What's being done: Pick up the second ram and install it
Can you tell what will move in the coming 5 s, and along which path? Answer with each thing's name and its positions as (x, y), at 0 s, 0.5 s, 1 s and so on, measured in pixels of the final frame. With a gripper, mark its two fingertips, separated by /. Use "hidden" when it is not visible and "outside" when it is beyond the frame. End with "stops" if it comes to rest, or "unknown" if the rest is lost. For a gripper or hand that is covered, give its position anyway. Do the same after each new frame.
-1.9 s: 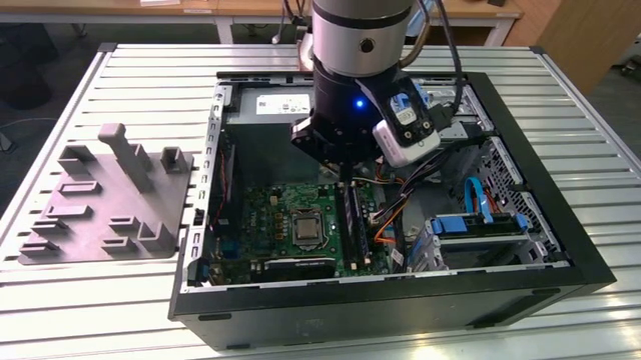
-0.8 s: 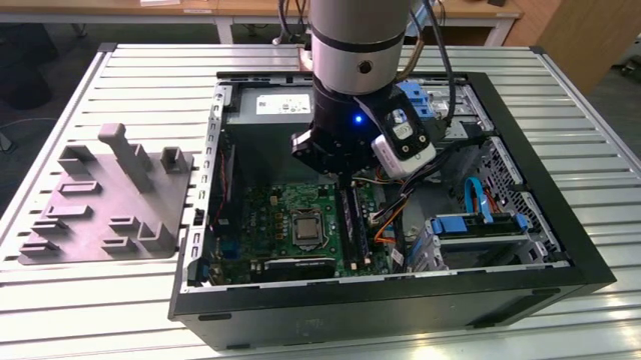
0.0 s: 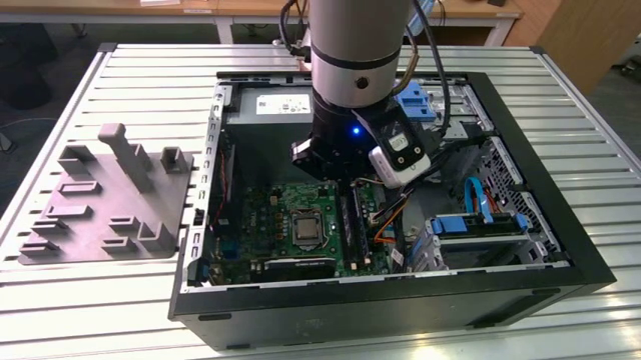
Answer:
black RAM stick: (345, 209) (344, 212) (344, 213) (344, 214) (347, 216) (347, 218) stops
gripper: (347, 195)/(346, 195) (347, 198)/(346, 198) (347, 200)/(346, 200) (347, 201)/(346, 201) (350, 203)/(349, 203) (350, 206)/(349, 206) (350, 208)/(349, 208) stops

